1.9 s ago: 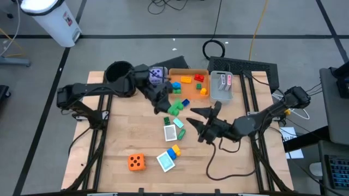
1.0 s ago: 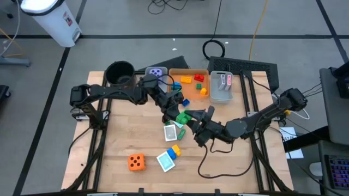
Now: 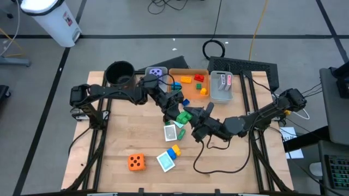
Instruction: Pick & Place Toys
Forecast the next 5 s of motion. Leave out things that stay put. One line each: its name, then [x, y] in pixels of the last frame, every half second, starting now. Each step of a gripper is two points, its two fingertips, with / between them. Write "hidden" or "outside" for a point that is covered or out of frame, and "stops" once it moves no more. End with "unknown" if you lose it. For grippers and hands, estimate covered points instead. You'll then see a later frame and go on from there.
large green building block: [184, 117] [185, 115] [191, 112] [192, 91] [192, 71] [191, 71] [190, 77] [188, 82] stops
robot's left gripper: [183, 122]/[183, 122] [184, 122]/[185, 119] [183, 109]/[182, 106] [183, 81]/[181, 80] [180, 72]/[177, 72] [171, 64]/[168, 65] [160, 58]/[155, 59] [161, 60]/[156, 62] stops
robot's right gripper: [182, 112]/[184, 108] [183, 110]/[185, 107] [189, 107]/[191, 103] [195, 87]/[199, 82] [192, 72]/[195, 67] [186, 76]/[188, 73] [187, 88]/[188, 84] [189, 87]/[190, 84] [191, 88]/[193, 85] [192, 89]/[193, 86] [193, 88]/[195, 83]

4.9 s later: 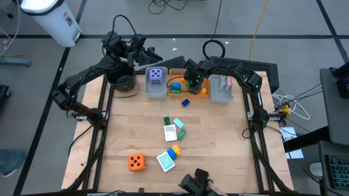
robot's left gripper: [162, 60]/[157, 61] [162, 59]/[158, 60] [167, 61]/[162, 63] [171, 86]/[168, 90] [168, 105]/[168, 110] [162, 111]/[167, 115] [162, 118]/[169, 118] [161, 118]/[168, 117] [163, 115]/[170, 114] [167, 116]/[173, 115] [165, 119]/[175, 119]
robot's right gripper: [193, 88]/[195, 83] [191, 83]/[194, 77] [181, 71]/[186, 66] [179, 84]/[183, 78] [185, 104]/[189, 98] [193, 122]/[195, 116] [196, 133]/[197, 126] stops

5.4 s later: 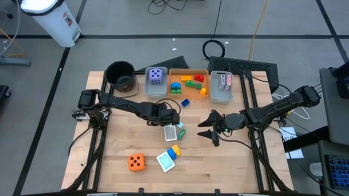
flat green brick: hidden hidden [167, 121] [167, 121] [167, 121] [167, 121] hidden hidden hidden hidden [180, 103]
robot's left gripper: [163, 122]/[175, 121] [160, 123]/[172, 121] [160, 122]/[172, 120] [157, 122]/[169, 120] [157, 123]/[169, 121] [157, 123]/[169, 121] [160, 123]/[166, 122] [161, 123]/[166, 122] [162, 120]/[167, 120] [171, 103]/[175, 103] [178, 110]/[178, 109]
robot's right gripper: [197, 134]/[198, 127] [197, 134]/[198, 127] [197, 134]/[198, 127] [198, 134]/[198, 127] [198, 134]/[198, 127] [198, 134]/[198, 127] [198, 134]/[198, 127] [198, 134]/[198, 127] [198, 134]/[198, 127] [196, 134]/[196, 126] [196, 128]/[194, 118]

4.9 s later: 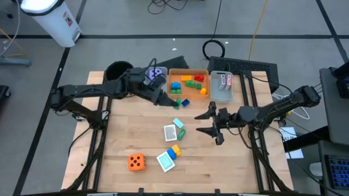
flat green brick: [178, 103] [187, 103] [192, 101] [195, 97] [197, 87] stops
robot's left gripper: [179, 105]/[179, 105] [186, 107]/[186, 107] [195, 104]/[195, 103] [196, 98]/[196, 98] [197, 88]/[197, 88] [197, 88]/[198, 88] [198, 91]/[198, 91] stops
robot's right gripper: [196, 129]/[194, 119] [194, 117]/[196, 106] [193, 111]/[196, 101] [196, 105]/[201, 96] [194, 100]/[200, 92] [192, 95]/[198, 88] [193, 91]/[199, 86] [196, 89]/[199, 86] stops

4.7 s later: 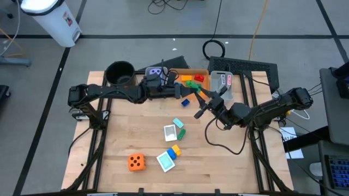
flat green brick: [197, 88] [197, 87] [203, 79] [197, 70] [187, 77] [187, 87] [187, 89] [187, 91] stops
robot's left gripper: [197, 92]/[198, 92] [196, 91]/[197, 91] [193, 79]/[192, 80] [179, 60]/[176, 61] [171, 61]/[167, 61] [172, 60]/[167, 61] [172, 60]/[169, 60] [175, 64]/[170, 65] [175, 64]/[171, 65] [174, 74]/[170, 76] [168, 97]/[168, 103]
robot's right gripper: [195, 89]/[198, 86] [196, 89]/[199, 87] [202, 80]/[206, 78] [196, 70]/[199, 67] [186, 77]/[188, 74] [186, 88]/[187, 85] [187, 92]/[188, 90] [186, 93]/[188, 90] [185, 83]/[189, 79] [187, 70]/[190, 66] [188, 86]/[190, 82]

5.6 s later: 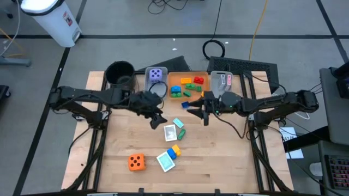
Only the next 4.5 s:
robot's left gripper: [163, 113]/[167, 121] [161, 133]/[168, 140] [169, 149]/[176, 156] [169, 145]/[176, 153] [167, 149]/[172, 158] [167, 147]/[174, 157] [167, 143]/[176, 152] [168, 147]/[177, 156] [165, 145]/[174, 155] [162, 144]/[171, 154]
robot's right gripper: [187, 111]/[187, 105] [195, 137]/[193, 131] [197, 142]/[195, 136] [196, 139]/[195, 133] stops

